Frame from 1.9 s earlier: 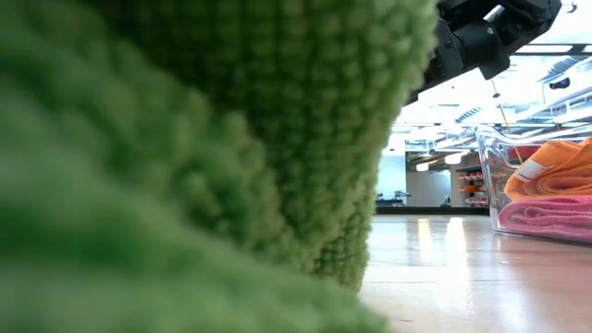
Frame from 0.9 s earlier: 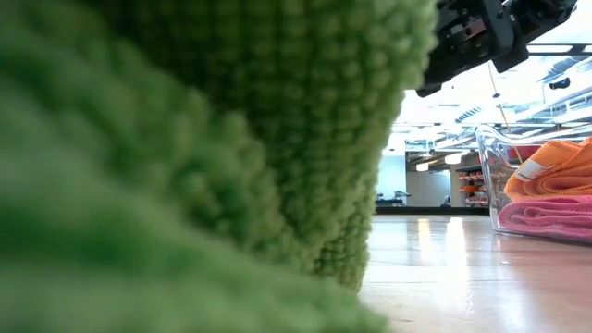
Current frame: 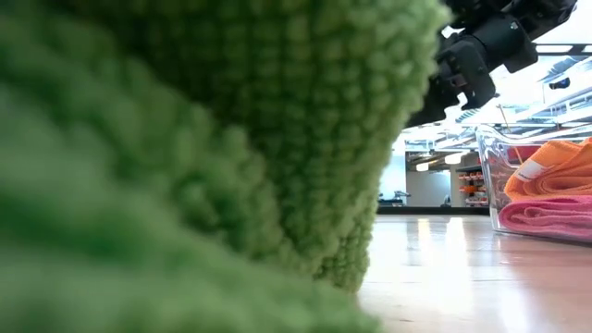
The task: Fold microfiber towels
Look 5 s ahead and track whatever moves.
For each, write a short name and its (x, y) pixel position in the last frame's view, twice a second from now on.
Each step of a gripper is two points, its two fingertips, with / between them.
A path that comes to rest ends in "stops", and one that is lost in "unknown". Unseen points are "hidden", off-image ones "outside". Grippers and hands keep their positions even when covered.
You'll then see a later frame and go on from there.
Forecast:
robot's left gripper: (236, 132)/(236, 134) (268, 173)/(267, 173) (287, 190)/(287, 191) (290, 172)/(287, 182) (245, 168)/(239, 167) (213, 183)/(199, 186) (167, 207)/(144, 216) (177, 209)/(156, 223) (180, 206)/(178, 208) (153, 206)/(150, 208) (148, 205)/(144, 207)
robot's right gripper: (362, 135)/(352, 136) (358, 137)/(350, 139) (357, 135)/(349, 138) (358, 143)/(351, 145) (361, 152)/(355, 152) (358, 148)/(351, 147) (350, 137)/(343, 136) (350, 137)/(343, 135) (363, 152)/(351, 148) (360, 217)/(350, 208) (367, 227)/(359, 221)

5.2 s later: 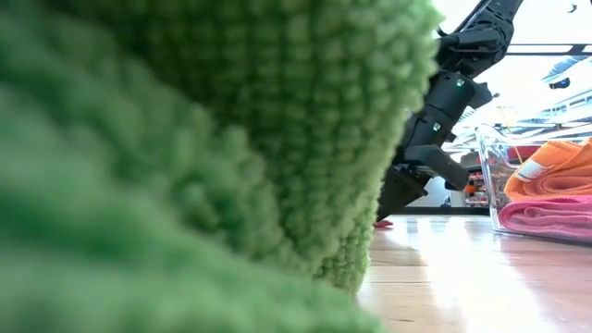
coral red microfiber towel: (314, 225) (328, 194) hidden hidden hidden (341, 181) (338, 207) (324, 211) (327, 208) (339, 209) (345, 216)
robot's left gripper: (156, 203)/(155, 204) (194, 123)/(193, 124) (216, 20)/(216, 19) (227, 58)/(227, 58) (242, 55)/(242, 56) (213, 74)/(212, 74) (199, 147)/(199, 146) (209, 150)/(208, 150) (218, 159)/(217, 159) (223, 193)/(219, 194) (211, 192)/(199, 196)
robot's right gripper: (368, 227)/(364, 224) (361, 137)/(360, 137) (368, 18)/(367, 18) (351, 55)/(351, 55) (370, 52)/(370, 52) (372, 64)/(372, 64) (342, 146)/(342, 146) (349, 167)/(349, 167) (369, 171)/(369, 171) (392, 186)/(390, 187) (396, 177)/(385, 181)

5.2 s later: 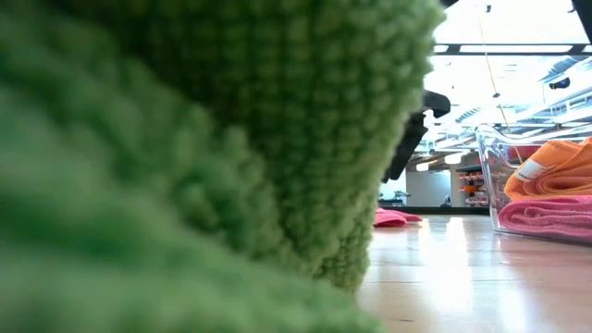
robot's left gripper: (213, 189)/(198, 198) (213, 205)/(194, 220) (215, 213)/(200, 225) (188, 219)/(188, 219) (140, 202)/(138, 202) (139, 203)/(138, 203) (157, 204)/(156, 204) (158, 204)/(156, 204) (153, 178)/(151, 178) (138, 180)/(138, 180) (103, 178)/(101, 178)
robot's right gripper: (395, 176)/(385, 179) (384, 175)/(374, 178) (375, 172)/(366, 175) (345, 153)/(332, 159) (361, 216)/(352, 212) (367, 222)/(362, 219) (352, 229)/(348, 227) (336, 221)/(335, 220) (343, 161)/(343, 160) (356, 203)/(354, 201) (366, 197)/(364, 196)

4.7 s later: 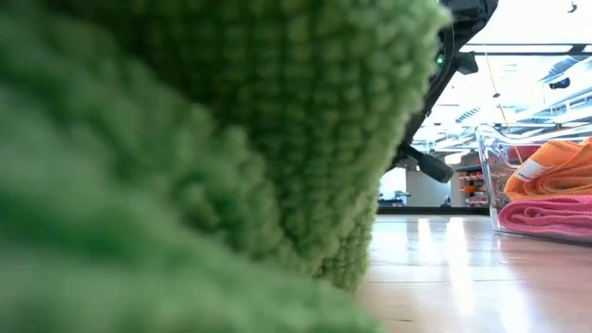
robot's left gripper: (119, 180)/(117, 180) (102, 178)/(101, 179) (92, 177)/(91, 177) (84, 175)/(83, 176) (89, 177)/(88, 177) (97, 179)/(95, 179) (101, 180)/(98, 181) (116, 172)/(103, 170) (158, 144)/(132, 136) (165, 147)/(144, 143) (219, 149)/(209, 151)
robot's right gripper: (356, 192)/(354, 190) (375, 202)/(371, 200) (377, 199)/(351, 190) (344, 213)/(328, 207) (341, 215)/(337, 211) (352, 196)/(347, 194) (335, 179)/(321, 175) (325, 188)/(314, 185) (338, 214)/(333, 208) (343, 211)/(345, 201) (328, 196)/(327, 194)

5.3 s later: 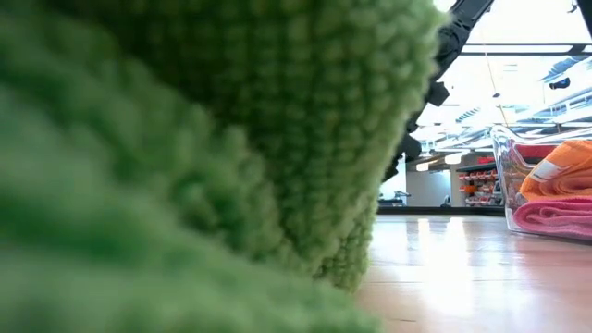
robot's left gripper: (237, 180)/(232, 187) (259, 201)/(256, 205) (258, 228)/(256, 230) (263, 228)/(261, 229) (263, 227)/(262, 229) (260, 228)/(260, 229) (259, 228)/(259, 229) (258, 229)/(258, 230) (254, 224)/(254, 224) (234, 211)/(231, 213) (231, 210)/(227, 211)
robot's right gripper: (343, 205)/(337, 205) (335, 205)/(327, 207) (356, 211)/(339, 220) (349, 220)/(332, 222) (347, 229)/(324, 233) (411, 227)/(368, 232) (365, 192)/(343, 198) (352, 231)/(325, 236) (345, 163)/(322, 170) (314, 185)/(294, 176) (302, 213)/(287, 205)

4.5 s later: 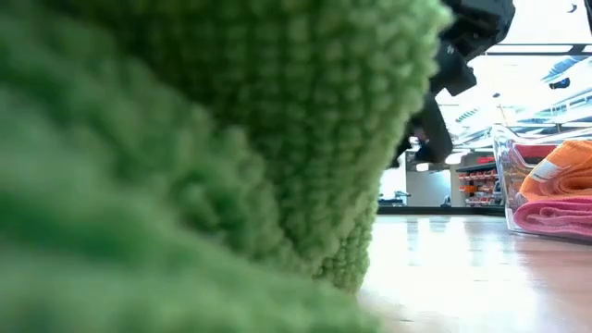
robot's left gripper: (234, 211)/(231, 213) (231, 210)/(227, 211) (231, 209)/(228, 211) (226, 210)/(223, 211) (196, 213)/(193, 214) (200, 190)/(197, 190) (206, 188)/(203, 188) (231, 182)/(229, 183) (268, 189)/(267, 189) (283, 203)/(283, 203) (258, 227)/(258, 228)
robot's right gripper: (314, 185)/(294, 176) (302, 213)/(287, 205) (298, 227)/(290, 222) (292, 209)/(288, 207) (297, 186)/(293, 186) (332, 162)/(325, 164) (361, 200)/(353, 201) (377, 226)/(350, 226) (403, 164)/(372, 171) (373, 195)/(358, 195) (347, 214)/(345, 212)

